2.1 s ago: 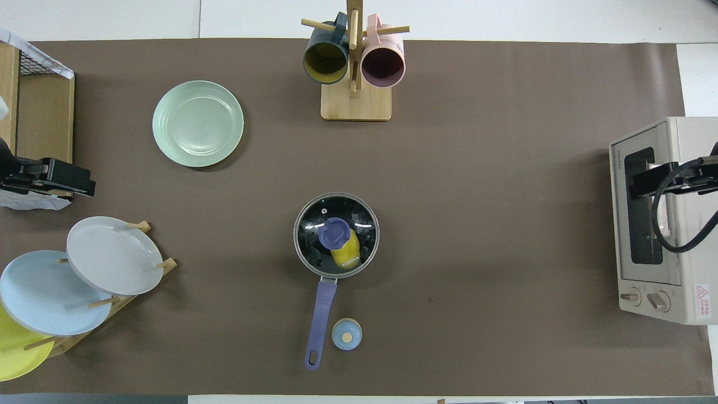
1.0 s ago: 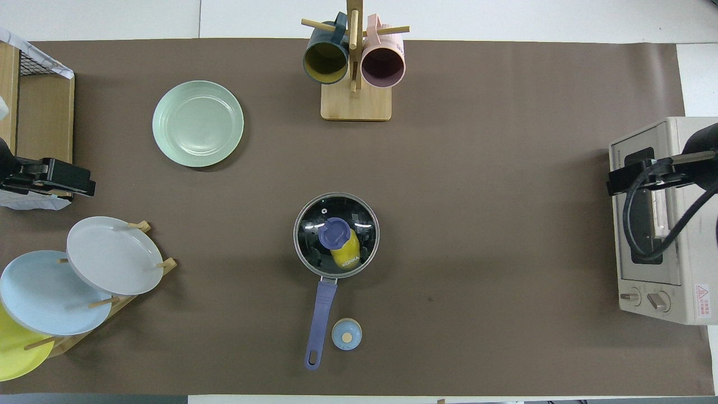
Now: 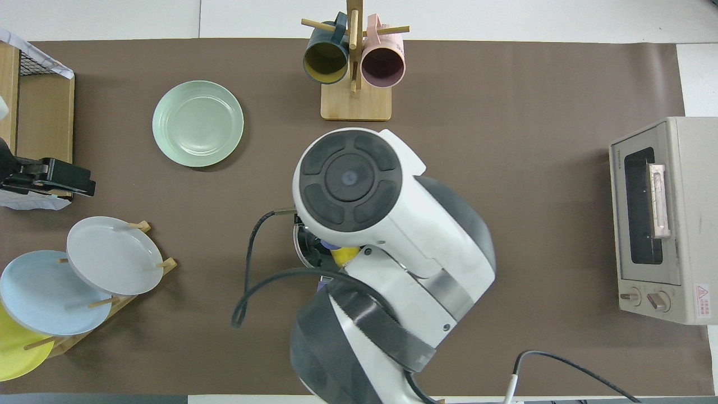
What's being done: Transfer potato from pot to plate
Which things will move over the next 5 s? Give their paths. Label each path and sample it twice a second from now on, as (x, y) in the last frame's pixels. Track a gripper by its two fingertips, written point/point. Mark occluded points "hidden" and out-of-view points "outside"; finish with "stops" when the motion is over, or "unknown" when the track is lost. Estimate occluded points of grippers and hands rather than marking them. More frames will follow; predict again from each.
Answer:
glass lid with blue knob: (337, 235) (337, 235) (337, 235) hidden hidden hidden (418, 176) (510, 156) (534, 178) (535, 191) (534, 193)
robot's left gripper: (87, 187)/(24, 186) (87, 187)/(24, 186) (87, 187)/(24, 186) (87, 187)/(24, 186) (88, 187)/(25, 186) (92, 188)/(29, 186) (177, 189)/(118, 191) (335, 222)/(286, 228) (357, 228)/(315, 233) (362, 237)/(321, 242) (363, 238)/(324, 244)
robot's right gripper: (381, 217)/(325, 218) (358, 220)/(311, 224) (356, 222)/(311, 227) (354, 229)/(313, 234) (350, 228)/(320, 233) (360, 212)/(328, 218) (443, 159)/(410, 168) (534, 137)/(504, 148) (552, 167)/(525, 177) (554, 181)/(527, 191) (584, 169)/(540, 183)

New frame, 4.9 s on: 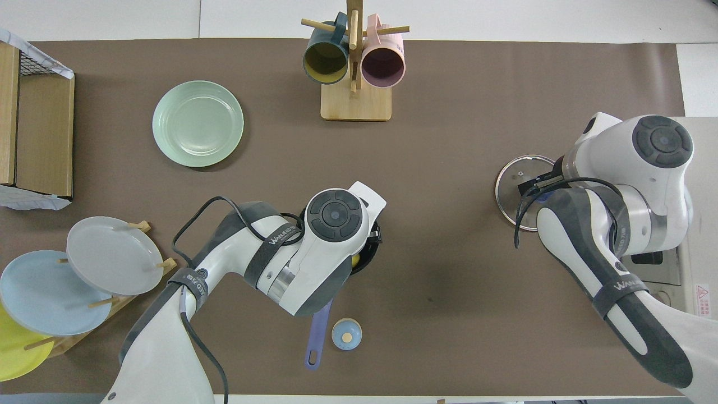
yellow potato: (344, 247) (344, 247) (344, 246) (287, 207) (234, 169) (182, 125) (194, 128) stops
robot's left gripper: (363, 239)/(324, 244) (362, 238)/(325, 243) (354, 236)/(328, 240) (311, 196)/(279, 203) (185, 131)/(154, 135) (193, 113)/(167, 115) (202, 120)/(177, 120) (204, 117)/(164, 116) (138, 122)/(85, 125) (91, 186)/(28, 190) (98, 185)/(36, 189)
robot's right gripper: (570, 173)/(529, 187) (640, 167)/(586, 179) (667, 167)/(608, 174) (675, 175)/(616, 181) (684, 174)/(625, 179) (687, 173)/(627, 177) (691, 168)/(630, 169) stops

